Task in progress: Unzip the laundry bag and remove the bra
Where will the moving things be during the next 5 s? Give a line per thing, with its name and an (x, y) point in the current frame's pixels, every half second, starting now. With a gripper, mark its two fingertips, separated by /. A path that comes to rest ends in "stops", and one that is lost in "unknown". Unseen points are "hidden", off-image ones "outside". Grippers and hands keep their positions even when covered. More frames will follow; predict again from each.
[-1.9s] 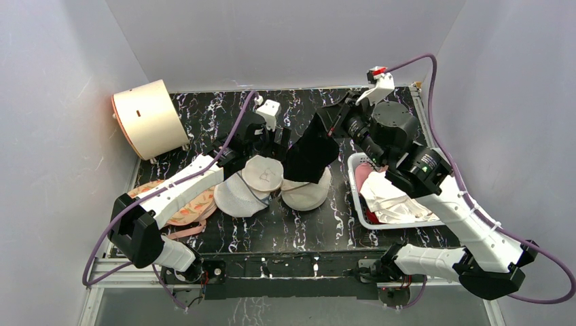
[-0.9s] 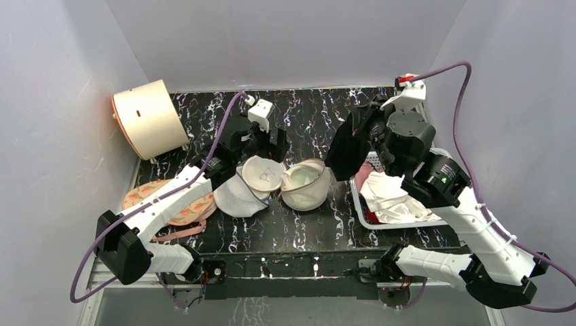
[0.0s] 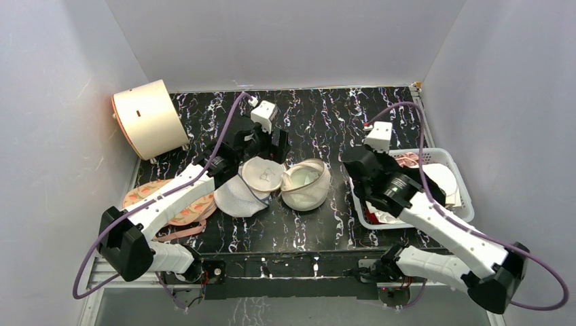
robot's left gripper: (268, 136)/(291, 147) (268, 137)/(291, 148) (268, 138)/(291, 148) (268, 138)/(291, 149) (266, 138)/(289, 148) (255, 131)/(280, 140) (255, 130)/(280, 138) (267, 141)/(290, 150) stops
robot's right gripper: (373, 154)/(373, 154) (403, 155)/(403, 155) (396, 172)/(401, 177) (408, 136)/(429, 155) (357, 140)/(374, 146) (294, 173)/(302, 172) (305, 211)/(308, 211) (301, 197)/(310, 196) (301, 172)/(308, 172) (307, 175)/(312, 174) (306, 178)/(313, 177)

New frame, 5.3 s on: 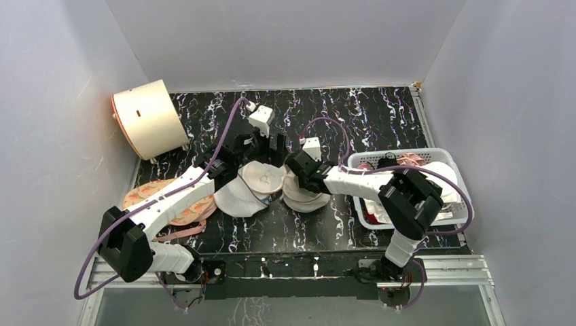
pale green bra: hidden hidden (306, 179) (307, 184) (309, 190) (309, 191) (309, 192) (309, 192) (308, 190) (304, 183) (304, 187)
robot's right gripper: (307, 180)/(313, 179) (308, 180)/(308, 180) (304, 166)/(304, 166) (301, 171)/(301, 171) (301, 170)/(301, 170) (316, 193)/(321, 193) (318, 193)/(328, 194) (325, 191)/(326, 191) (304, 186)/(304, 186) (294, 164)/(294, 164) (305, 142)/(305, 142)

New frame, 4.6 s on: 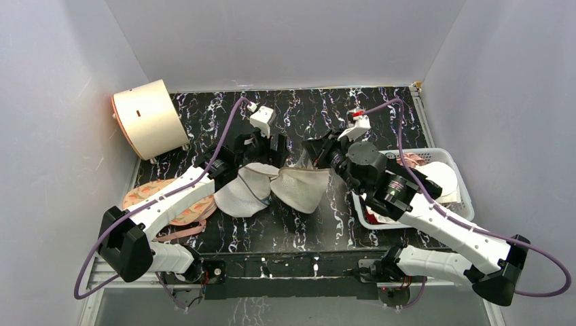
pale green bra: (302, 180) (305, 188) (308, 181) (307, 171) (307, 171) (308, 176) (314, 166) (367, 158) (416, 202) (399, 203) (402, 198)
robot's left gripper: (268, 143)/(290, 153) (277, 159)/(296, 168) (300, 203)/(309, 213) (291, 209)/(306, 216) (287, 201)/(303, 210) (297, 207)/(311, 212) (290, 199)/(306, 207) (281, 170)/(301, 183) (292, 120)/(314, 139) (294, 122)/(315, 143) (276, 144)/(298, 163)
robot's right gripper: (304, 142)/(304, 142) (310, 150)/(310, 150) (308, 145)/(308, 145) (311, 127)/(311, 127) (303, 147)/(303, 147) (292, 132)/(292, 132) (317, 110)/(317, 110) (410, 109)/(410, 109) (412, 145)/(412, 145) (403, 138)/(403, 138) (427, 146)/(427, 146)

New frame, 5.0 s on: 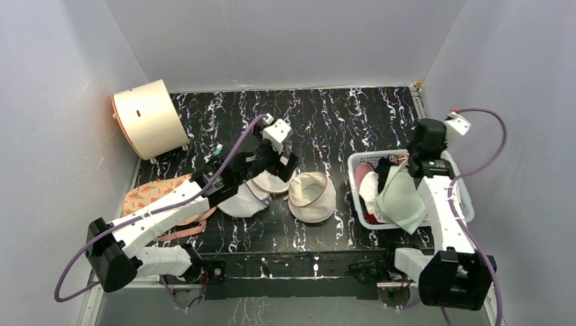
pale green bra: (402, 198) (402, 195) (397, 196) (399, 196) (400, 197) (395, 197) (388, 195) stops
robot's left gripper: (279, 141)/(300, 161) (269, 136)/(293, 153) (267, 134)/(291, 152) (267, 134)/(291, 151) (267, 134)/(291, 151) (267, 135)/(291, 152) (268, 137)/(292, 154) (269, 138)/(292, 155) (272, 155)/(294, 167) (251, 161)/(270, 162) (257, 163)/(270, 162)
robot's right gripper: (420, 144)/(420, 144) (425, 147)/(426, 149) (416, 146)/(423, 156) (407, 128)/(420, 139) (389, 147)/(410, 166) (383, 178)/(399, 199) (382, 173)/(396, 196) (374, 142)/(392, 154) (357, 161)/(374, 166) (349, 173)/(371, 170) (349, 176)/(372, 172)

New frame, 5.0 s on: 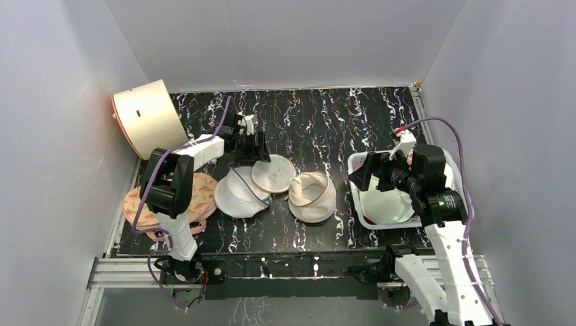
beige mesh laundry bag: (296, 188) (298, 189) (293, 177) (286, 161) (285, 158) (287, 162) stops
robot's left gripper: (257, 163)/(270, 162) (263, 167)/(267, 167) (262, 153)/(262, 153) (257, 134)/(258, 134) (276, 129)/(276, 129) (281, 145)/(281, 145) (301, 166)/(302, 166) (296, 169)/(305, 175) (251, 131)/(274, 134) (160, 93)/(194, 90) (151, 85)/(189, 81)
robot's right gripper: (350, 176)/(372, 172) (350, 175)/(372, 172) (350, 175)/(372, 172) (350, 175)/(372, 171) (349, 175)/(372, 171) (350, 175)/(372, 171) (350, 174)/(373, 171) (350, 174)/(373, 171) (350, 174)/(372, 171) (350, 144)/(374, 142) (372, 76)/(403, 75)

